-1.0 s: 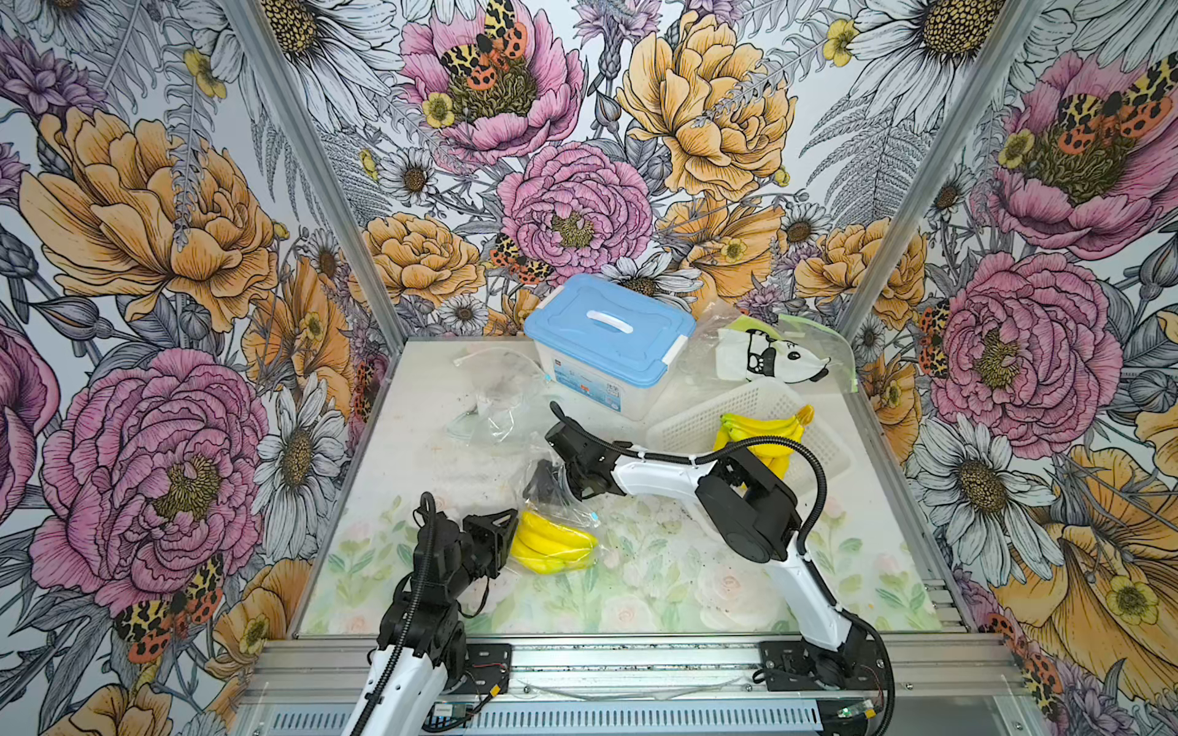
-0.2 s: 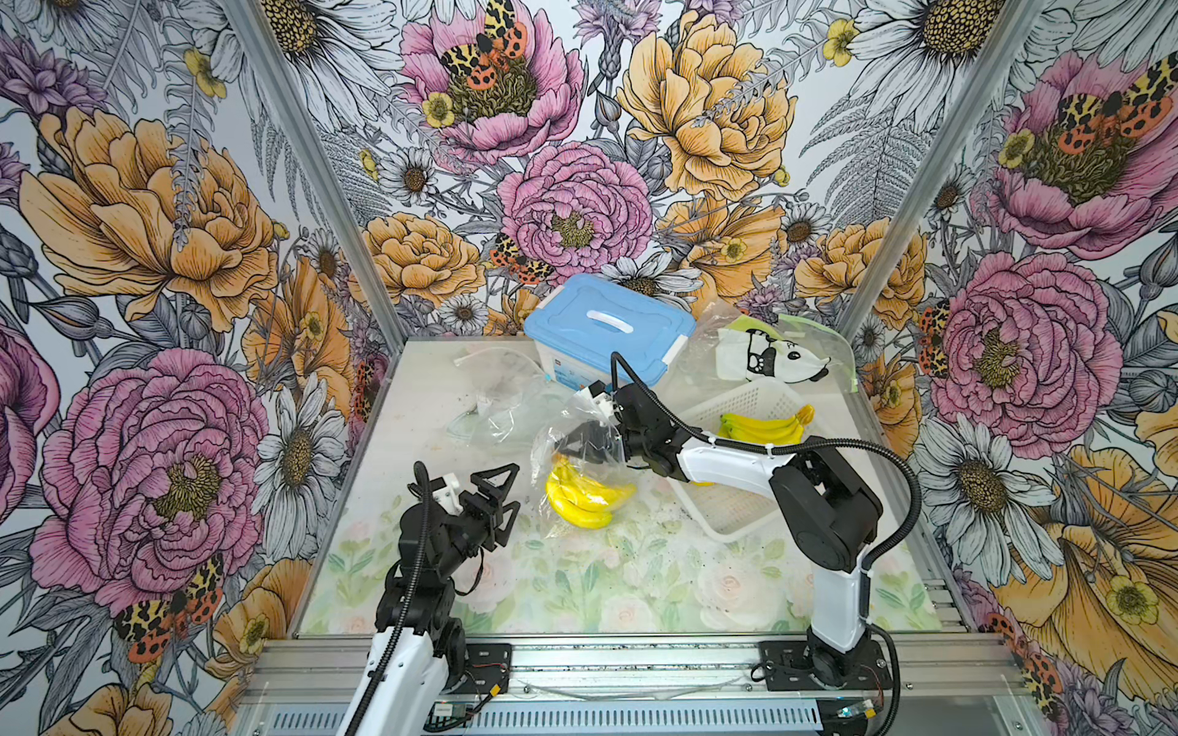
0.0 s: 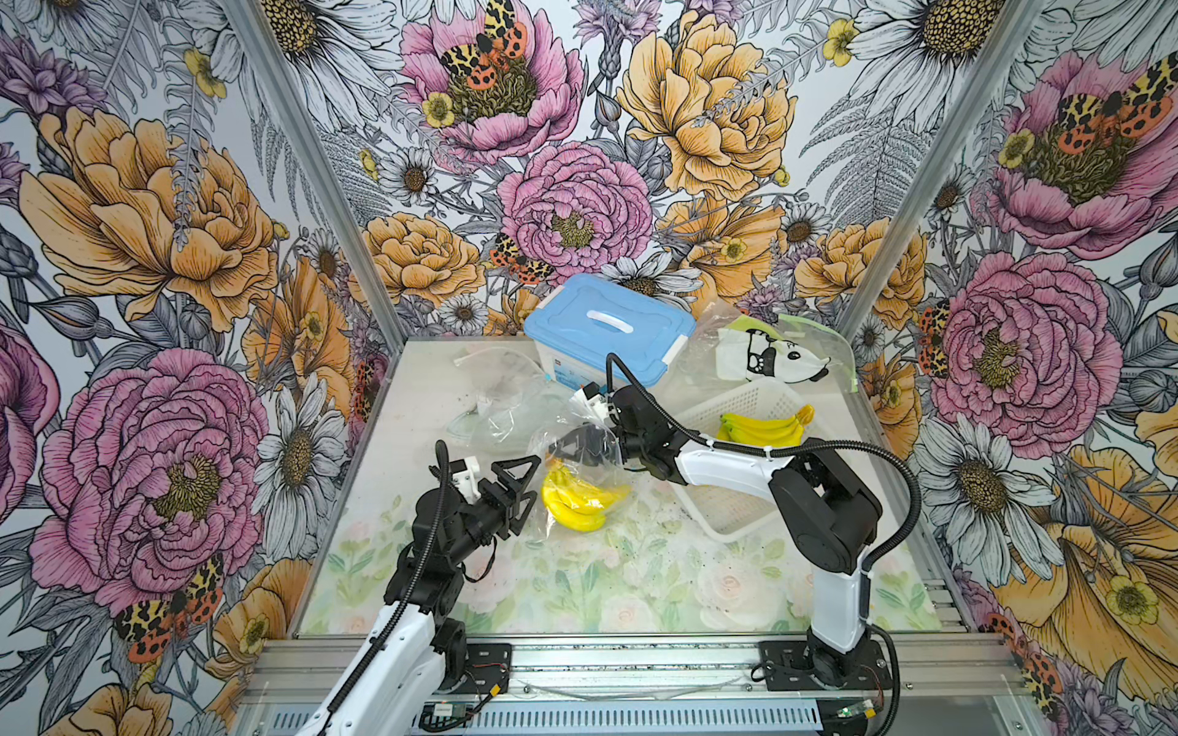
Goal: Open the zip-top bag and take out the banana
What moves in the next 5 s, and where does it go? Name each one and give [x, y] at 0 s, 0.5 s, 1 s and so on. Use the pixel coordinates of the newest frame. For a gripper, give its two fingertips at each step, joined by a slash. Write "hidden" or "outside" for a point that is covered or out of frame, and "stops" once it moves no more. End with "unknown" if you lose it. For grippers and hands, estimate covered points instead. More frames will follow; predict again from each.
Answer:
yellow banana bunch: [580, 497] [580, 502] [558, 502] [567, 453] [576, 410] [598, 381] [653, 350] [706, 420] [722, 483] [728, 489] [729, 489]
clear zip-top bag: [580, 471] [580, 480] [558, 484] [562, 461] [570, 444] [597, 443] [612, 433] [553, 443] [562, 447] stops
robot's left gripper: [535, 493]/[538, 460] [546, 450]/[546, 450] [496, 465]/[497, 464] [487, 502]/[487, 501] [560, 493]/[561, 493] [553, 497]/[553, 497] [557, 493]/[558, 493] [500, 484]/[501, 483] [459, 460]/[499, 431] [406, 489]/[452, 461] [408, 479]/[455, 459]
robot's right gripper: [551, 447]/[554, 448] [551, 455]/[554, 456] [565, 450]/[567, 451] [589, 416]/[590, 417] [602, 363]/[603, 364] [619, 342]/[620, 343] [715, 292]/[714, 293] [730, 392]/[732, 394] [744, 404]/[763, 423] [769, 419]/[806, 424] [764, 429]/[800, 429]

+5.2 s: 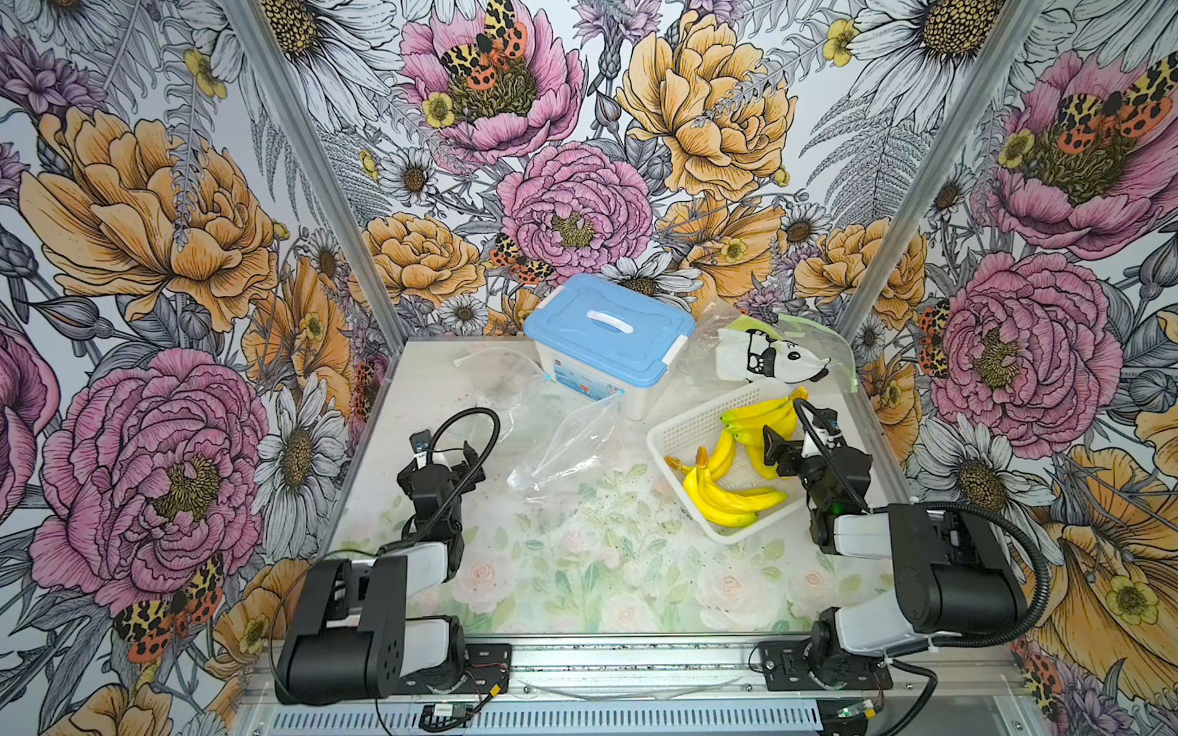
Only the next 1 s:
robot's left gripper: [421, 459]/[467, 444] [432, 429]/[478, 418] [435, 430]/[481, 421]

